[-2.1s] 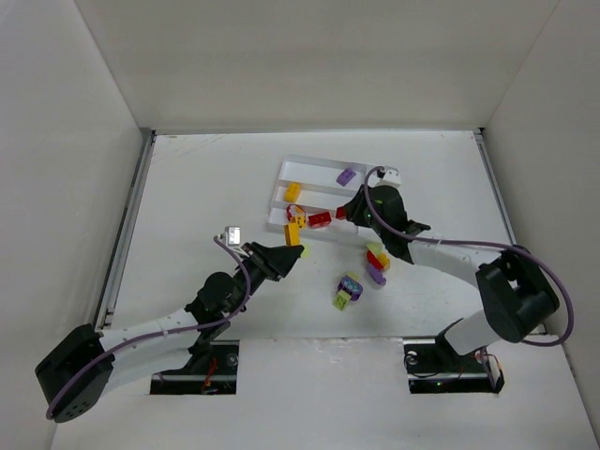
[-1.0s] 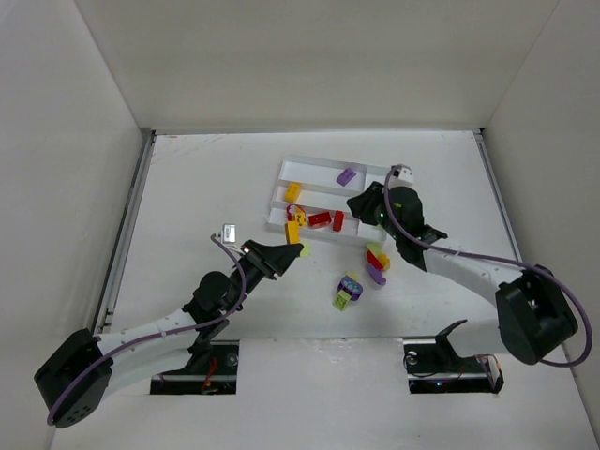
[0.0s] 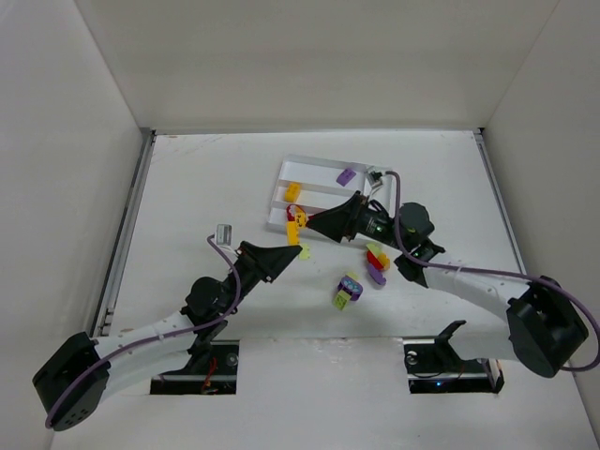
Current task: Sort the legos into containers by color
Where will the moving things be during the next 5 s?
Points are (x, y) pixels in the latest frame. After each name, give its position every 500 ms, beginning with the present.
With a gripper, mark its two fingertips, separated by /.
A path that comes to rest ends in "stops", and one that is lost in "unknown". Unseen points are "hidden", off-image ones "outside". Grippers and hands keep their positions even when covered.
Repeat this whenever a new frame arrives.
small square yellow brick: (300, 219) (300, 219) (306, 214) (315, 202) (314, 194) hidden (315, 199) stops
long yellow brick: (292, 236) (293, 237) (291, 237) (288, 236) (287, 235) (285, 233) (285, 233) (280, 227) stops
small lime green brick: (304, 250) (305, 252) (302, 252) (298, 251) (297, 249) (294, 247) (294, 247) (290, 240) (290, 238) (291, 238) (296, 234)
robot's left gripper: (299, 245)/(300, 245) (300, 246)/(301, 246) (299, 246)/(300, 245) (293, 242)/(293, 242) (290, 243)/(293, 241) (288, 242)/(291, 240) (288, 242)/(291, 240) (285, 235)/(286, 233) stops
robot's right gripper: (307, 222)/(312, 217) (300, 221)/(301, 219) (299, 219)/(299, 218) (318, 202)/(319, 202) (308, 187)/(317, 189) (311, 197)/(323, 198) (317, 197)/(334, 199) (306, 229)/(315, 229) (294, 244)/(296, 241) (290, 242)/(291, 241) (290, 240)/(291, 240)

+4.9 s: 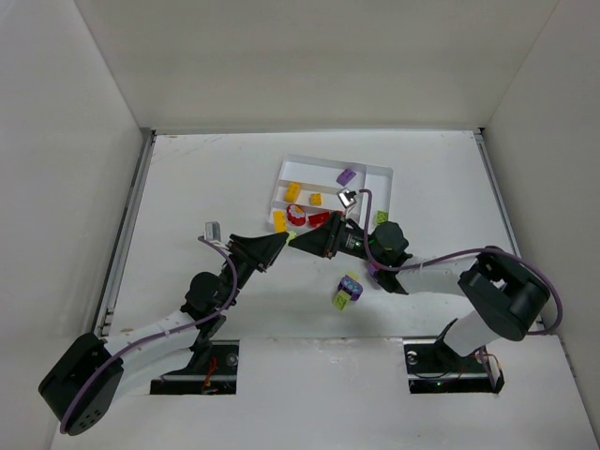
long yellow brick: (279, 225) (279, 226) (288, 225) (296, 223) (301, 219) (309, 187) (324, 184) (332, 193) (334, 195) (335, 197) (335, 200)
small lime green brick: (292, 238) (321, 214) (341, 209) (361, 205) (376, 202) stops
robot's left gripper: (286, 234)/(286, 232) (286, 235)/(286, 233) (292, 240)/(294, 238) (299, 238)/(303, 236) (302, 229)/(307, 226) (306, 195)/(314, 191) (319, 197)/(328, 197) (329, 203)/(338, 204) (327, 204)/(336, 206) (327, 205)/(335, 207) (322, 201)/(338, 206)
robot's right gripper: (289, 241)/(289, 241) (318, 216)/(318, 216) (342, 205)/(349, 207) (373, 199)/(383, 203) (365, 186)/(383, 193) (364, 207)/(381, 213) (365, 214)/(382, 219) stops

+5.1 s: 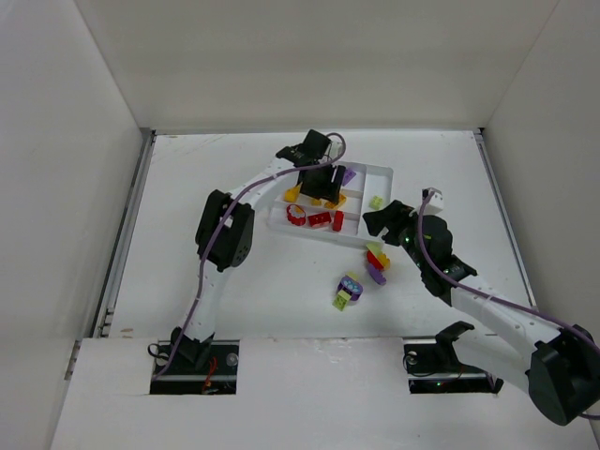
rounded purple printed brick: (351, 288) (351, 288) (351, 288) (351, 288) (349, 287) (345, 282) (335, 258) (328, 256) (326, 256) (323, 258) (320, 260)
small lime green brick: (352, 278) (352, 278) (352, 278) (352, 278) hidden hidden (338, 245) hidden (329, 244) (326, 245) (324, 247)
lime green printed brick: (341, 300) (341, 300) (341, 300) (341, 300) (339, 298) (336, 293) (326, 269) (320, 266) (317, 267) (314, 269) (312, 270)
robot's left gripper: (321, 199)/(338, 204) (298, 166)/(321, 168) (292, 240)/(314, 242) (293, 249)/(314, 250) (296, 256)/(316, 258) (291, 271)/(314, 274) (301, 274)/(327, 280) (298, 269)/(328, 276) (304, 264)/(334, 272) (307, 259)/(336, 268) (312, 259)/(330, 264)
robot's right gripper: (365, 214)/(384, 220) (364, 225)/(369, 227) (361, 273)/(380, 280) (344, 289)/(364, 300) (338, 281)/(357, 291) (339, 277)/(353, 285) (329, 248)/(342, 256) (322, 245)/(335, 253) (320, 245)/(332, 253) (316, 248)/(329, 255) (314, 250)/(326, 257)

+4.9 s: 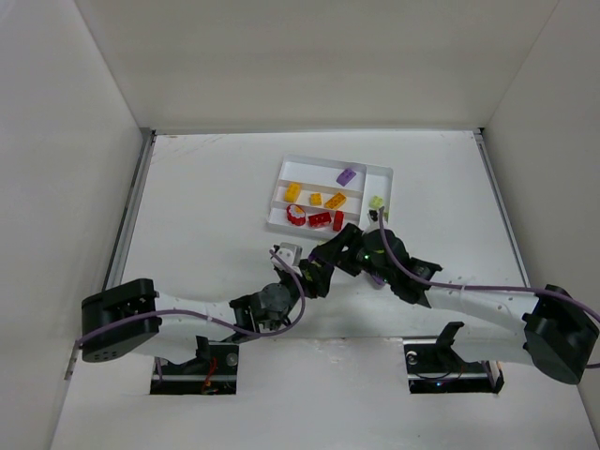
rounded purple printed brick: (320, 260) (319, 258) (315, 254) (298, 250) (302, 252) (303, 252) stops
small lime green brick: (324, 247) hidden hidden (299, 239) (309, 242) (312, 242) (313, 245) (314, 245) (320, 238) (338, 224) hidden
lime green printed brick: (312, 270) (312, 268) (307, 265) (288, 261) (291, 265) (292, 265) (292, 267) (294, 267) (293, 266) (293, 265) (296, 269)
robot's left gripper: (311, 259)/(332, 265) (313, 258)/(328, 262) (307, 257)/(321, 261) (289, 254)/(299, 256) (296, 254)/(301, 257) stops
robot's right gripper: (314, 250)/(326, 258) (314, 248)/(327, 256) (317, 239)/(333, 249) (317, 232)/(329, 239) (317, 229)/(323, 235) (317, 233)/(320, 241) (312, 238)/(314, 246) (311, 241)/(313, 246) (315, 235)/(315, 241) (339, 216)/(341, 221) (369, 184)/(376, 189)

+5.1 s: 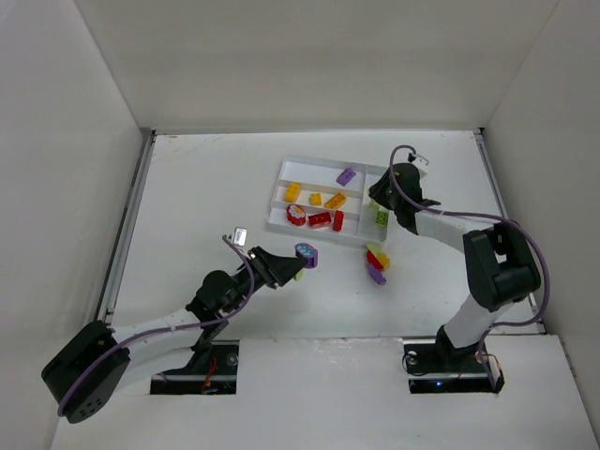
rounded purple printed brick: (307, 255) (307, 254) (310, 253) (313, 252) (316, 253) (317, 252) (326, 229) (341, 192) (333, 182) (325, 172) (324, 172)
lime green printed brick: (297, 270) (297, 269) (299, 268) (301, 265) (304, 265) (307, 271) (314, 292) (326, 321) (326, 322) (326, 322) hidden
robot's left gripper: (301, 258)/(306, 258) (301, 257)/(306, 257) (303, 255)/(307, 256) (307, 253)/(312, 255) (310, 255)/(316, 258) (312, 255)/(317, 258) (314, 256)/(318, 258) (300, 257)/(311, 259) (294, 289)/(316, 297) (301, 300)/(325, 316) (315, 307)/(336, 328)
robot's right gripper: (373, 189)/(380, 193) (376, 173)/(391, 183) (334, 217)/(346, 223) (317, 240)/(329, 244) (312, 244)/(320, 250) (314, 243)/(318, 248) (317, 238)/(320, 242) (339, 186)/(347, 191) (332, 165)/(342, 168) (327, 158)/(344, 164) (355, 182)/(369, 188)

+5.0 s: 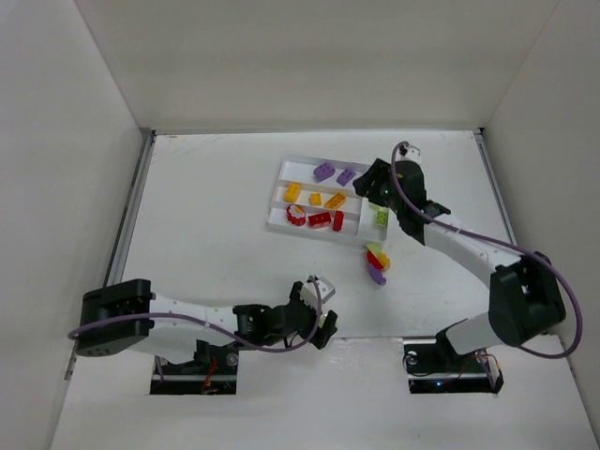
green, red, yellow and purple brick stack: (377, 263) (377, 263) (377, 263) (377, 263) (377, 263) (377, 263) (377, 263) (374, 264) (369, 264) (357, 262) (340, 262)
robot's left gripper: (315, 307)/(336, 328) (326, 304)/(334, 312) (374, 194)/(385, 196) (373, 193)/(383, 194) (364, 189)/(386, 192) (332, 244)/(352, 251) (306, 260)/(326, 264) (301, 260)/(320, 262) (299, 257)/(320, 258) (302, 267)/(324, 263) (310, 269)/(327, 263)
robot's right gripper: (355, 182)/(369, 188) (371, 203)/(385, 208) (405, 214)/(417, 225) (413, 211)/(423, 223) (414, 214)/(419, 221) (375, 235)/(393, 244) (374, 251)/(394, 255) (372, 255)/(387, 257) (373, 257)/(379, 258) (363, 257)/(368, 257) (339, 258)/(344, 258)

